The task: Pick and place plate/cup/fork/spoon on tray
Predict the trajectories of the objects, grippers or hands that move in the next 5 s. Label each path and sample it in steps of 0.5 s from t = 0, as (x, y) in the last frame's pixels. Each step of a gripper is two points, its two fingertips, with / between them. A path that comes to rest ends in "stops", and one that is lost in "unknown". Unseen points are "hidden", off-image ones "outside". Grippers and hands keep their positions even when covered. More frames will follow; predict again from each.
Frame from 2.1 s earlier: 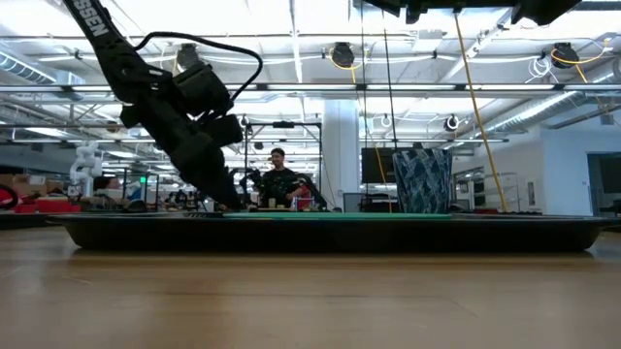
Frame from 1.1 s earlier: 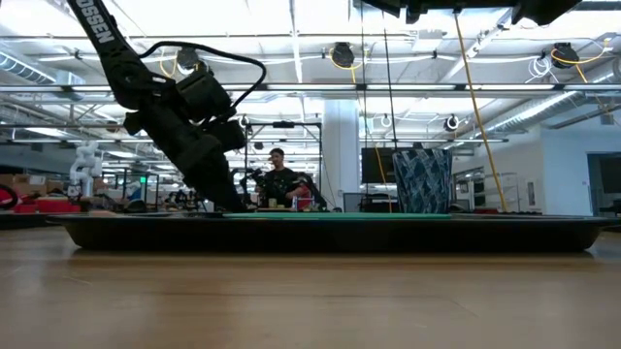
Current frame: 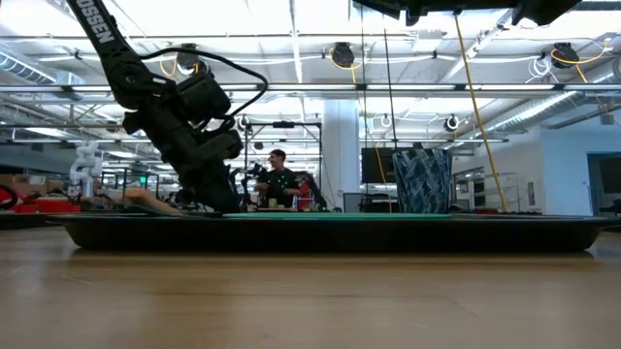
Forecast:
robot's left gripper: (240, 218)/(240, 217) (241, 217)/(241, 217) (244, 203)/(244, 203) (228, 206)/(228, 206) (225, 208)/(225, 208) (224, 209)/(225, 209) (224, 209)/(224, 209) (221, 211)/(226, 208) (223, 209)/(228, 206) (203, 212)/(207, 211) (193, 215)/(197, 215)

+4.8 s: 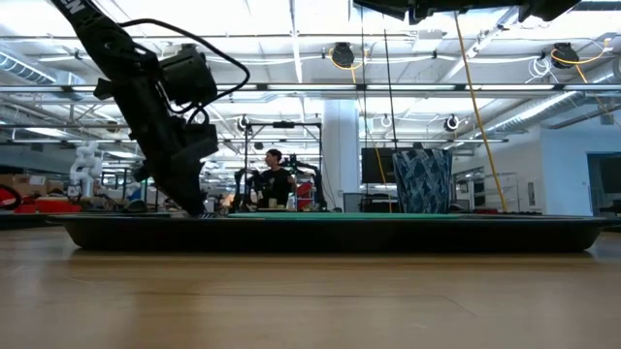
robot's left gripper: (198, 213)/(202, 213) (188, 216)/(192, 216) (214, 189)/(218, 188) (208, 213)/(212, 212) (205, 214)/(209, 214) (206, 214)/(209, 214) (206, 197)/(210, 197) (198, 204)/(202, 205) (198, 206)/(202, 206) (198, 217)/(202, 218) (201, 216)/(205, 217)

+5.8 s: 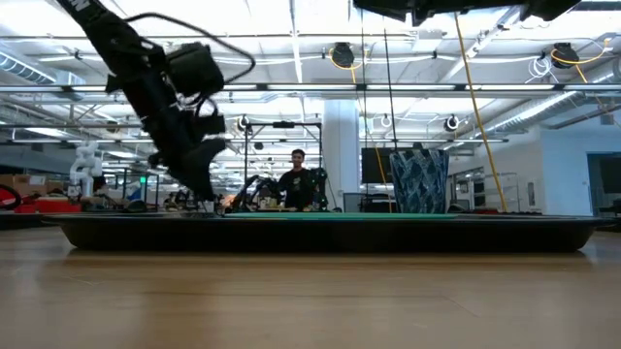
robot's left gripper: (208, 202)/(211, 203) (229, 174)/(230, 173) (267, 83)/(268, 81) (241, 58)/(240, 54) (210, 73)/(209, 68) (207, 86)/(205, 82) (206, 91)/(204, 88) (209, 64)/(207, 60) (208, 70)/(207, 66) (208, 71)/(206, 68) (205, 88)/(202, 86)
robot's right gripper: outside/(357, 2) (376, 37)/(382, 38) (381, 31)/(385, 33) (396, 20)/(394, 26) (442, 35)/(441, 43) (463, 51)/(458, 58) (478, 61)/(473, 68) (471, 53)/(468, 60) (423, 90)/(424, 94) (459, 114)/(458, 121) (525, 176)/(530, 179)

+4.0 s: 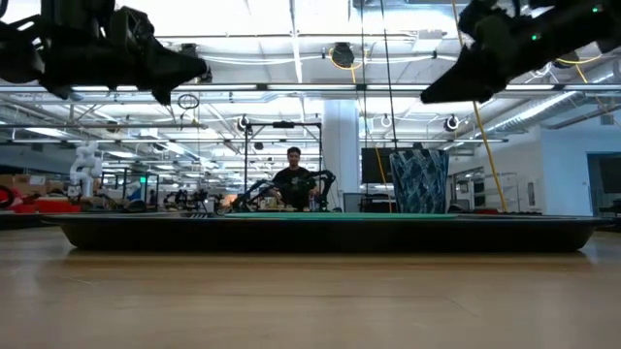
robot's left gripper: (208, 70)/(207, 66) (208, 71)/(206, 68) (205, 88)/(202, 86) (210, 74)/(208, 73) (211, 67)/(209, 66) (211, 71)/(209, 69) (211, 72)/(209, 71) stops
robot's right gripper: (423, 90)/(424, 94) (459, 114)/(458, 121) (525, 176)/(530, 179) (514, 165)/(518, 166) (466, 155)/(471, 158) (451, 149)/(454, 152) (464, 164)/(468, 166) (468, 186)/(477, 190) (404, 169)/(414, 177) (403, 197)/(414, 204) (424, 213)/(434, 218)

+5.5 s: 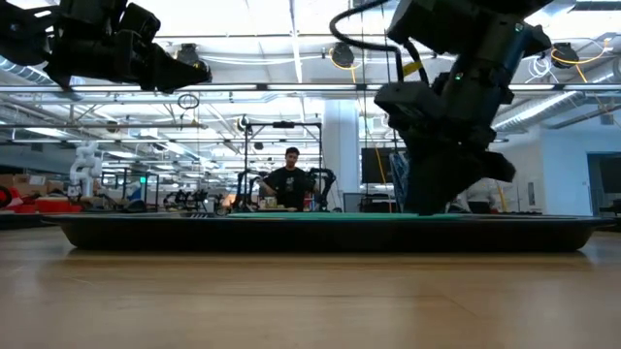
robot's left gripper: (210, 77)/(208, 76) (210, 79)/(208, 78) (209, 83)/(208, 82) (206, 73)/(205, 71) (197, 83)/(195, 79) (178, 87)/(175, 82) (174, 97)/(170, 92) (174, 96)/(171, 91) (171, 112)/(170, 111) (177, 109)/(177, 108) (188, 111)/(188, 111)
robot's right gripper: (415, 204)/(425, 210) (364, 89)/(369, 98) (413, 46)/(413, 53) (466, 69)/(463, 76) (483, 91)/(480, 97) (491, 100)/(488, 106) (494, 113)/(491, 118) (486, 97)/(485, 99) (492, 114)/(492, 114) (492, 123)/(492, 123) (492, 132)/(492, 132)

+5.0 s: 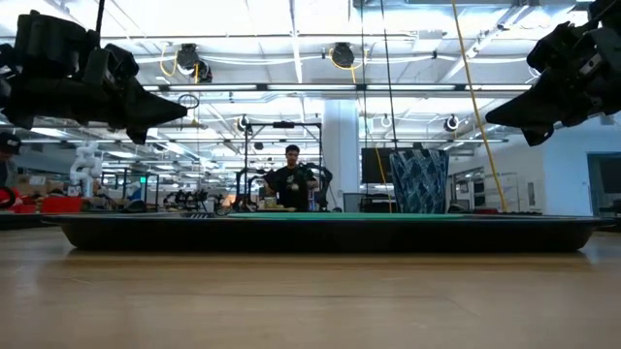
robot's left gripper: (188, 111)/(188, 111) (186, 115)/(186, 114) (172, 100)/(172, 100) (160, 93)/(160, 93) (161, 102)/(161, 102) (161, 113)/(161, 112) stops
robot's right gripper: (492, 132)/(492, 132) (492, 132)/(492, 132) (491, 139)/(491, 139) (491, 141)/(491, 141) (491, 142)/(491, 142) (487, 123)/(487, 123) (484, 105)/(484, 105) stops

